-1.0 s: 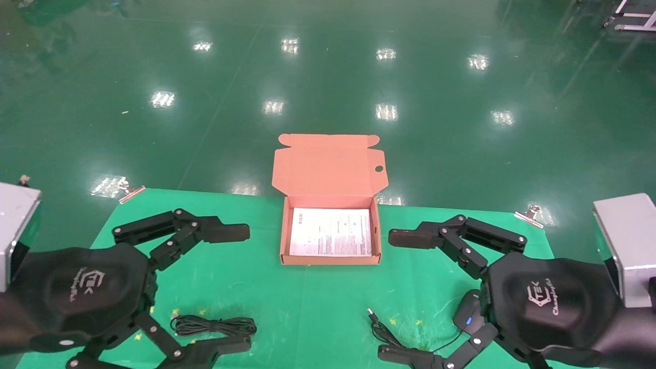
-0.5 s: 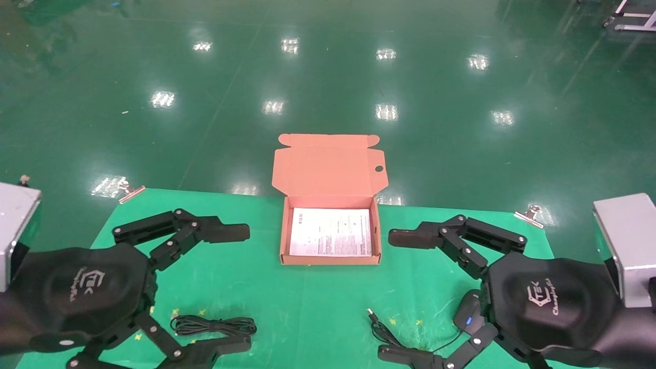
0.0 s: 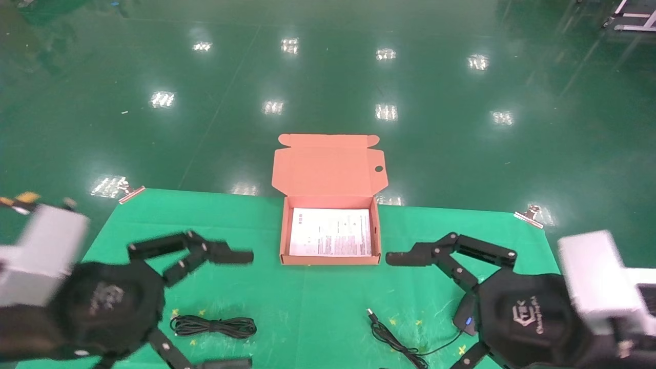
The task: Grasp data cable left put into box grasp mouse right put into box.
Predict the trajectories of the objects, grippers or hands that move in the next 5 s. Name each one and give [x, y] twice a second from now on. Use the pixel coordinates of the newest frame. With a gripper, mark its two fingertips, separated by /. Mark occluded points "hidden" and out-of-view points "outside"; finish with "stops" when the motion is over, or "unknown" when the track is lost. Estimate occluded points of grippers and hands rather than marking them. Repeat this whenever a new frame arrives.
coiled black data cable: [213, 326] [213, 326] [213, 326] [213, 326] [213, 326] [213, 326] [213, 326] [213, 326] [216, 323] [213, 307] [235, 205]
black wired mouse: [472, 311] [472, 311] [472, 311] [472, 311] [472, 311] [472, 311] [472, 311] [472, 311] [472, 311] [472, 305] [404, 198]
robot's left gripper: [247, 362]/[252, 278] outside/[250, 326] outside/[217, 321] [206, 358]/[213, 313] [211, 354]/[213, 314] [204, 349]/[205, 310] [204, 346]/[205, 310] [206, 341]/[207, 316] [208, 334]/[208, 325] [207, 303]/[208, 299] [225, 211]/[225, 207]
robot's right gripper: [397, 365]/[397, 281] outside/[408, 329] outside/[431, 340] outside/[422, 339] outside/[413, 332] outside/[407, 333] outside/[405, 335] outside/[405, 342] [407, 361]/[405, 350] [418, 314]/[418, 310] [419, 167]/[420, 163]

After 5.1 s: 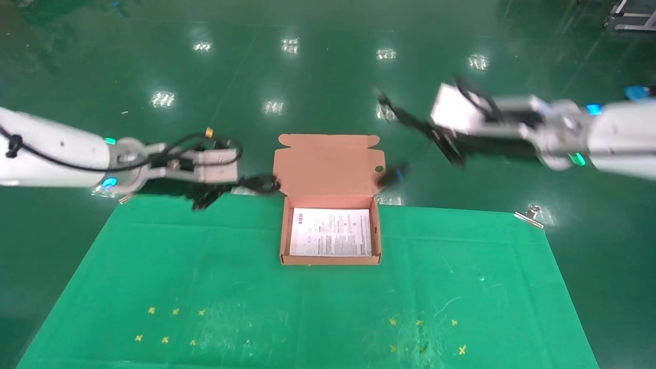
coiled black data cable: [240, 184] [249, 123] [229, 130] [188, 149] [179, 154] [181, 155] [223, 176] [293, 202] [331, 207] [334, 219] [329, 227]
black wired mouse: [391, 176] [346, 163] [342, 159] [320, 197] [312, 230] [313, 238] [315, 241] stops
robot's left gripper: [230, 193]/[230, 189] [238, 128]/[237, 124] [216, 138]/[216, 134] [175, 160]/[174, 156] [164, 163]/[163, 159] [169, 164]/[168, 160] [215, 183]/[215, 180] [286, 204]/[286, 200] [321, 210]/[321, 206] [324, 209]/[324, 204] [311, 172]/[309, 157]
robot's right gripper: [406, 142]/[407, 138] [340, 82]/[342, 78] [326, 106]/[327, 102] [311, 153]/[311, 149] [320, 197]/[321, 194] [327, 215]/[328, 212] [335, 211]/[338, 203] [383, 190]/[393, 169] [410, 190]/[427, 157] [412, 192]/[430, 156] [419, 172]/[438, 134]

